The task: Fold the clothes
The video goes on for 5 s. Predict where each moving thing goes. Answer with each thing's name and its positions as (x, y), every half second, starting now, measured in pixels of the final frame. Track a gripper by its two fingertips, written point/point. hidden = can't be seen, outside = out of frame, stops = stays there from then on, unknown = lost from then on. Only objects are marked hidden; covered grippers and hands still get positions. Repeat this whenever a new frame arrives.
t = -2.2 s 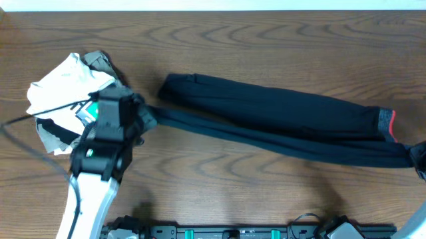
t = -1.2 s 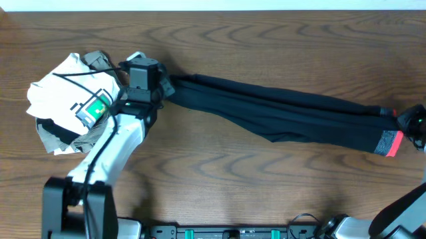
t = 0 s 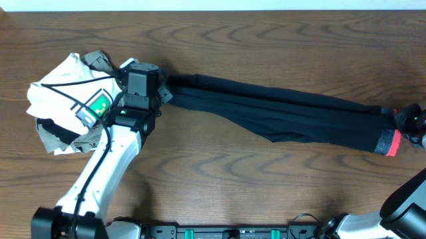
robot's left gripper: (153, 87)/(154, 87) (155, 87)/(155, 87) (156, 87)/(156, 87) (152, 102)/(152, 102) (152, 102)/(152, 102) (161, 82)/(162, 82) (160, 77)/(161, 77) (154, 81)/(168, 71) (167, 99)/(181, 92) (176, 103)/(184, 101) (177, 104)/(186, 102)
robot's right gripper: (402, 121)/(403, 122) (394, 113)/(396, 116) (384, 113)/(387, 116) (384, 113)/(387, 116) (385, 113)/(386, 115) (384, 110)/(387, 114) (384, 106)/(388, 111) (385, 98)/(394, 110) (377, 90)/(392, 110) (388, 108)/(388, 108) (366, 115)/(366, 115)

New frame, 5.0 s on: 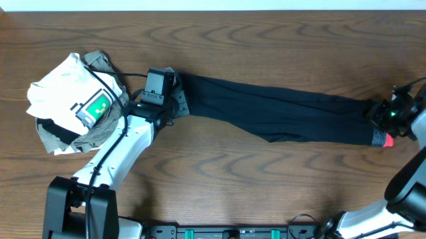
dark pants with red waistband: (283, 114) (286, 112) (286, 112) (284, 114) (282, 114) (282, 115) (282, 115) (250, 114) (252, 116) (264, 118) (267, 118)
robot's left gripper: (177, 104)/(186, 102) (177, 104)/(186, 102) (171, 103)/(189, 99) (151, 94)/(178, 88) (149, 89)/(175, 85) (167, 96)/(181, 93) (172, 92)/(172, 92) (138, 80)/(139, 80) (178, 87)/(179, 87) (223, 97)/(223, 98) (243, 106)/(244, 106)
robot's right gripper: (366, 115)/(366, 115) (373, 92)/(375, 94) (359, 115)/(362, 119) (359, 125)/(363, 131) (358, 128)/(363, 133) (358, 128)/(363, 134) (358, 127)/(363, 133) (372, 113)/(381, 122) (372, 120)/(381, 130) stops

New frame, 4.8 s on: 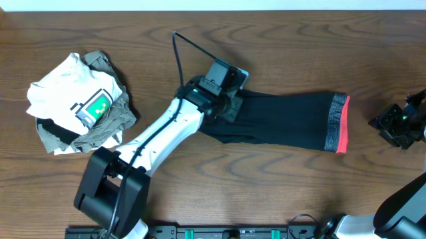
dark pants with red waistband: (266, 118) (269, 118) (268, 119) (268, 119) (268, 119) (267, 118) (266, 117) (289, 116) (305, 115) (291, 113) (281, 112)
robot's left gripper: (234, 104)/(235, 105) (247, 109)/(258, 115) (232, 99)/(244, 103) (192, 92)/(204, 93) (192, 92)/(204, 93) (192, 92)/(204, 93) (192, 92)/(204, 93) (191, 95)/(203, 96) (173, 96)/(186, 95) (166, 99)/(183, 97) (166, 99)/(183, 97)
robot's right gripper: (371, 122)/(380, 132) (371, 122)/(380, 132) (371, 122)/(382, 133) (347, 127)/(362, 143) (332, 127)/(345, 142) (326, 122)/(334, 134) (325, 130)/(325, 130) (345, 133)/(345, 133) (372, 116)/(373, 116) (329, 105)/(329, 105) (302, 96)/(302, 96)

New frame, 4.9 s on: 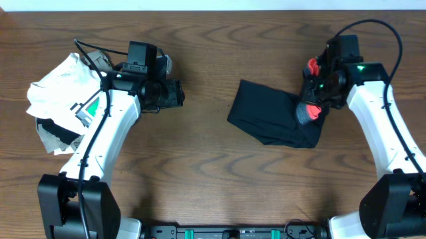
dark pants with red waistband: (282, 112) (274, 109) (265, 106) (254, 105) (245, 105) (234, 104) (227, 103) (226, 104) (226, 104) (226, 104) (220, 102)
robot's left gripper: (166, 99)/(183, 97) (166, 99)/(183, 97) (166, 98)/(183, 96) (166, 99)/(183, 97) (163, 99)/(182, 97) (161, 100)/(180, 98) (158, 100)/(176, 99) (161, 99)/(185, 97) (191, 108)/(214, 109) (207, 117)/(210, 117) (202, 96)/(203, 96)
robot's right gripper: (306, 98)/(306, 98) (291, 85)/(292, 85) (279, 83)/(279, 83) (260, 87)/(260, 87) (249, 78)/(249, 78) (233, 87)/(234, 87) (204, 94)/(226, 87) (223, 99)/(244, 93) (261, 95)/(283, 96) (262, 98)/(283, 99) (263, 98)/(284, 100)

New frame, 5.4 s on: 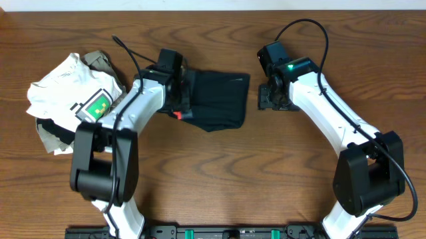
dark pants with red waistband: (208, 100) (198, 98) (194, 100) (191, 102) (189, 104) (186, 109) (186, 114) (194, 116) (209, 116) (209, 116) (205, 112)
robot's left gripper: (179, 105)/(180, 105) (162, 107)/(170, 106) (151, 113)/(162, 113) (145, 78)/(161, 76) (167, 91)/(179, 91) (158, 119)/(170, 117) (160, 126)/(173, 123) (179, 117)/(193, 117) (185, 121)/(205, 123) (159, 124)/(189, 118) (171, 131)/(196, 121)
robot's right gripper: (265, 104)/(286, 105) (262, 102)/(283, 103) (250, 101)/(269, 99) (253, 106)/(271, 104) (255, 110)/(272, 108) (255, 111)/(273, 109) (256, 112)/(274, 110) (262, 113)/(277, 112) (276, 110)/(293, 110) stops

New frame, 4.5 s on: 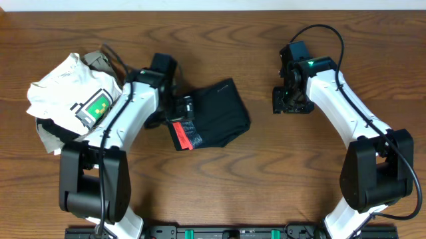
dark pants with red waistband: (209, 116) (205, 112) (200, 109) (196, 106) (152, 79) (117, 74) (89, 76) (86, 85) (83, 92) (83, 95) (83, 97)
robot's left gripper: (159, 124)/(189, 118) (171, 131)/(196, 121) (185, 129)/(186, 129) (172, 109)/(174, 109) (144, 76)/(145, 76) (98, 58)/(100, 58) (58, 72)/(60, 71) (45, 79)/(51, 76) (38, 86)/(49, 81) (47, 81)/(51, 78) (75, 112)/(76, 111)

